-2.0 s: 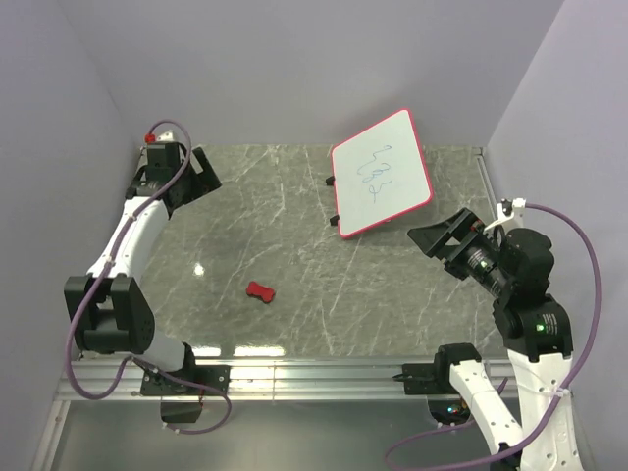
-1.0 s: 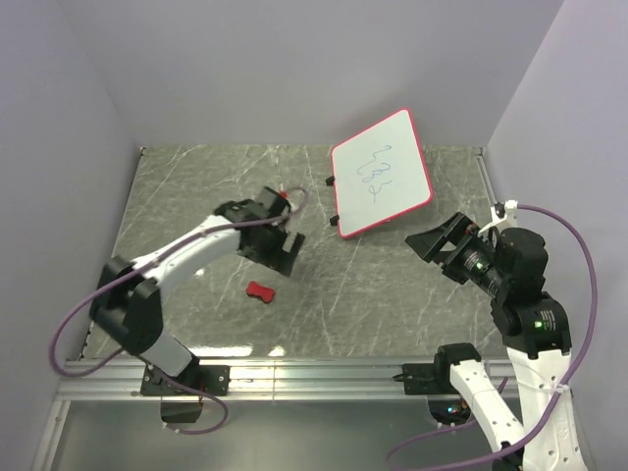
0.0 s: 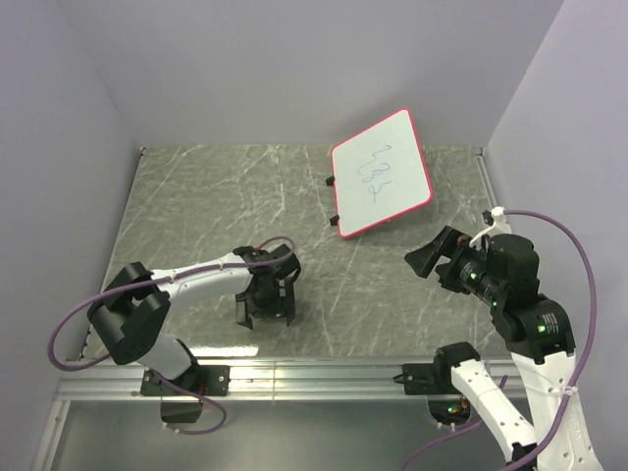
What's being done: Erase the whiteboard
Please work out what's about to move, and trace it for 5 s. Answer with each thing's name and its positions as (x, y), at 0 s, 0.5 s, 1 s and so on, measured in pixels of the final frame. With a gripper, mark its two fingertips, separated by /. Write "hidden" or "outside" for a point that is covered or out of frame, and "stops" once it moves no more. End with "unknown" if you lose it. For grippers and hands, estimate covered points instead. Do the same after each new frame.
red bone-shaped eraser: hidden (262, 293) (274, 279) (274, 279) hidden hidden (276, 279) (277, 276) (279, 275) (320, 183) (348, 184)
robot's left gripper: (253, 327)/(287, 322) (251, 313)/(283, 305) (268, 258)/(297, 256) (249, 255)/(282, 253) (259, 300)/(294, 298) (270, 300)/(302, 295) (265, 286)/(296, 280) (269, 276)/(288, 273) (273, 273)/(284, 272) (320, 171)/(330, 169) (346, 180)/(354, 179)
robot's right gripper: (407, 254)/(435, 266) (410, 254)/(441, 262) (411, 250)/(443, 258) (412, 249)/(444, 258) (410, 250)/(442, 259) (415, 252)/(447, 262) (415, 253)/(447, 262) (415, 253)/(447, 262) (412, 256)/(445, 265) (410, 210)/(439, 225) (418, 159)/(439, 179)

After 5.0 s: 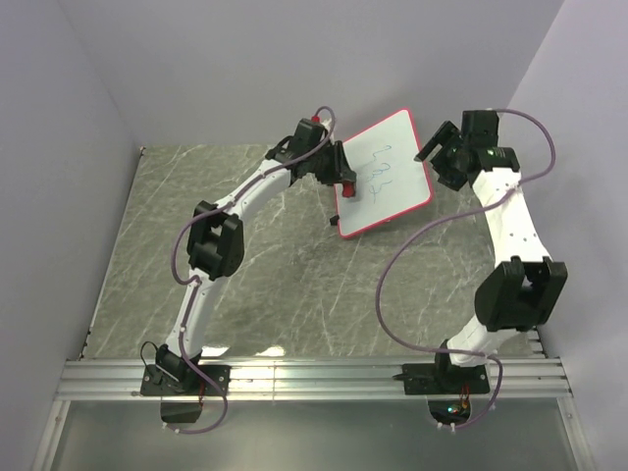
red bone-shaped eraser: (348, 184) (360, 178) (360, 182) (365, 198) (372, 227) (343, 217) (362, 220) (341, 226) (366, 221) (362, 219) (358, 215)
red-framed whiteboard: (381, 175) (380, 175) (377, 177) (371, 185) (369, 194) (367, 198) stops
robot's left gripper: (346, 180)/(354, 179) (359, 169)/(366, 168) (358, 176)/(365, 175) (366, 193)/(373, 193) (383, 219)/(390, 222) (332, 212)/(340, 211) (367, 210)/(375, 210) (343, 221)/(351, 220) (371, 208)/(379, 207) (355, 219)/(362, 217) (360, 210)/(368, 209)
robot's right gripper: (418, 159)/(439, 178) (418, 174)/(435, 187) (409, 189)/(409, 189) (400, 221)/(400, 221) (400, 223)/(400, 223) (399, 222)/(399, 222) (400, 225)/(400, 225) stops

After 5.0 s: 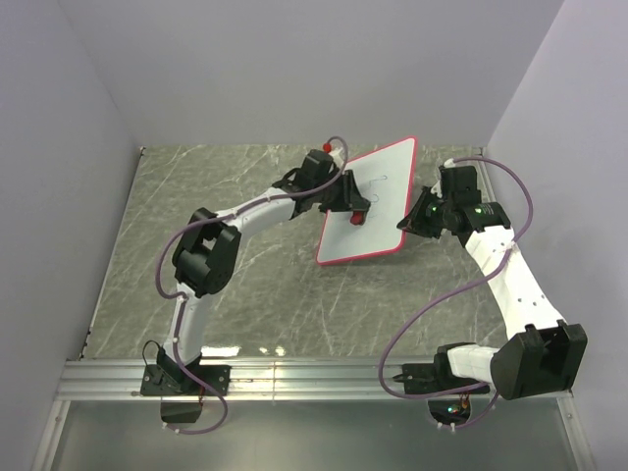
red bone-shaped eraser: (359, 214) (324, 231) (289, 248) (277, 257) (279, 258) (279, 258) (283, 253) (292, 243) (309, 231) (325, 232) (341, 233)
red-framed whiteboard: (367, 203) (367, 203) (366, 202) (365, 206) (366, 211) (366, 214) stops
robot's left gripper: (361, 210)/(368, 209) (373, 209)/(380, 209) (285, 249)/(295, 249) (261, 252)/(281, 251) (261, 253)/(283, 253) (268, 253)/(287, 256) (273, 253)/(285, 255) (283, 250)/(283, 250) (318, 212)/(318, 212) (377, 222)/(377, 222) (364, 228)/(364, 228)
robot's right gripper: (401, 227)/(401, 227) (401, 228)/(401, 228) (400, 224)/(400, 224) (400, 228)/(400, 228) (402, 236)/(402, 236) (403, 237)/(403, 237) (404, 238)/(404, 238) (404, 238)/(404, 238) (403, 238)/(403, 238) (405, 243)/(405, 243) (405, 245)/(405, 245)

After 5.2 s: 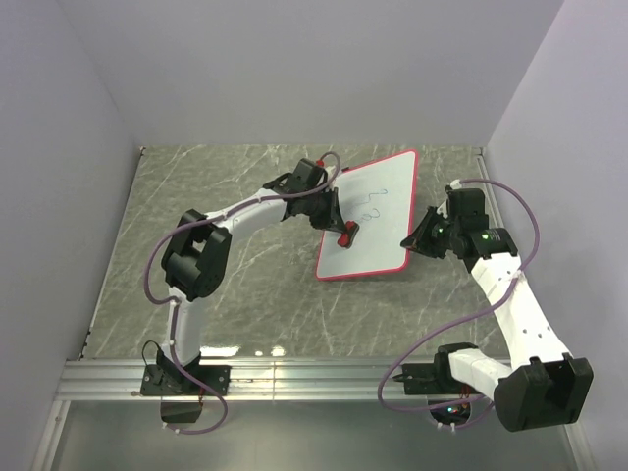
red bone-shaped eraser: (348, 234) (353, 232) (362, 244) (377, 213) (350, 213) (335, 218) (336, 223) (337, 227) (360, 211) (382, 195) (374, 196)
black-footed wire stand: (355, 196) hidden hidden (360, 197) (362, 197) (363, 197) (363, 197) (363, 198) (364, 198) (367, 199) (371, 199)
robot's left gripper: (346, 232)/(346, 232) (353, 229)/(353, 229) (361, 240)/(361, 240) (376, 209)/(376, 209) (339, 211)/(339, 211) (345, 211)/(345, 211) (367, 213)/(367, 213) (336, 225)/(336, 225) (355, 206)/(355, 206) (387, 191)/(387, 191) (365, 194)/(365, 194)
robot's right gripper: (405, 244)/(405, 244) (405, 238)/(405, 238) (404, 234)/(404, 234) (402, 231)/(402, 231) (400, 243)/(400, 243) (399, 243)/(399, 243) (398, 243)/(398, 243) (398, 243)/(398, 243) (398, 242)/(398, 242) (398, 253)/(398, 253) (398, 260)/(398, 260)

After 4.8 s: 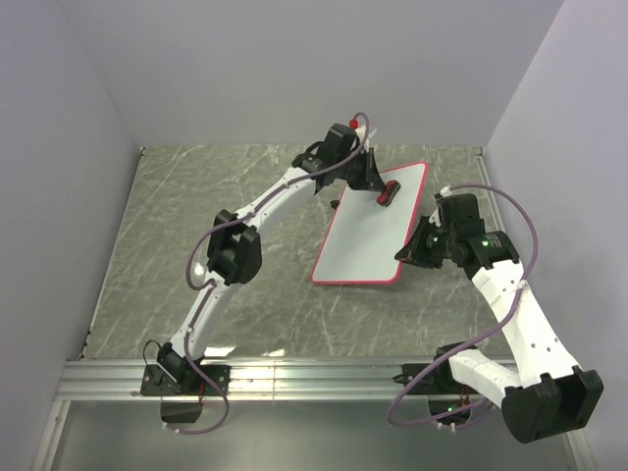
red bone-shaped eraser: (389, 192) (352, 203) (383, 208) (329, 205) (282, 215) (275, 235) (267, 255) (267, 260) (268, 264) (273, 259) (281, 247)
red-framed whiteboard: (371, 226) (370, 227) (369, 226) (371, 222) (377, 218) (389, 204) (402, 191) (399, 199) (397, 207) (388, 214) (383, 216)
black-footed wire stand: (371, 199) (371, 199) (371, 199) (370, 200) (371, 200) (382, 200) (393, 199) (390, 198) (386, 197) (381, 194) (377, 191)
robot's left gripper: (385, 189)/(385, 189) (350, 202)/(350, 202) (382, 205)/(382, 205) (343, 186)/(343, 186) (277, 216)/(277, 216) (266, 254)/(266, 254) (265, 254)/(265, 254) (264, 263)/(264, 263) (267, 261)/(267, 261) (267, 261)/(267, 261) (283, 239)/(305, 236)
robot's right gripper: (399, 258)/(399, 258) (397, 259)/(397, 259) (396, 258)/(396, 258) (394, 245)/(394, 245) (411, 215)/(411, 215) (428, 189)/(428, 189) (435, 161)/(435, 161) (433, 183)/(433, 183) (427, 228)/(427, 228) (414, 247)/(414, 247) (410, 247)/(410, 247)

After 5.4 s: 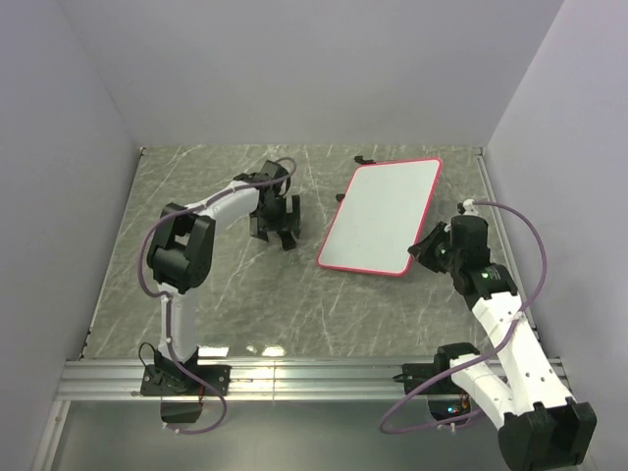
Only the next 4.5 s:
red-framed whiteboard: (380, 217) (380, 220) (380, 209) (381, 197) (393, 177) (407, 155) (413, 154) (396, 171) (384, 169) (394, 180)
robot's left gripper: (269, 240)/(298, 236) (300, 210)/(328, 209) (307, 221)/(335, 224) (309, 221)/(336, 225) (311, 223)/(339, 227) (303, 227)/(331, 229) (291, 233)/(319, 234) (272, 235)/(303, 234) (259, 236)/(289, 234) (258, 234)/(287, 231)
robot's right gripper: (412, 250)/(412, 250) (417, 248)/(417, 248) (412, 235)/(412, 235) (402, 214)/(406, 216) (391, 210)/(391, 210) (402, 191)/(402, 191) (422, 169)/(422, 169) (400, 189)/(400, 189) (389, 179)/(389, 179) (397, 193)/(397, 193)

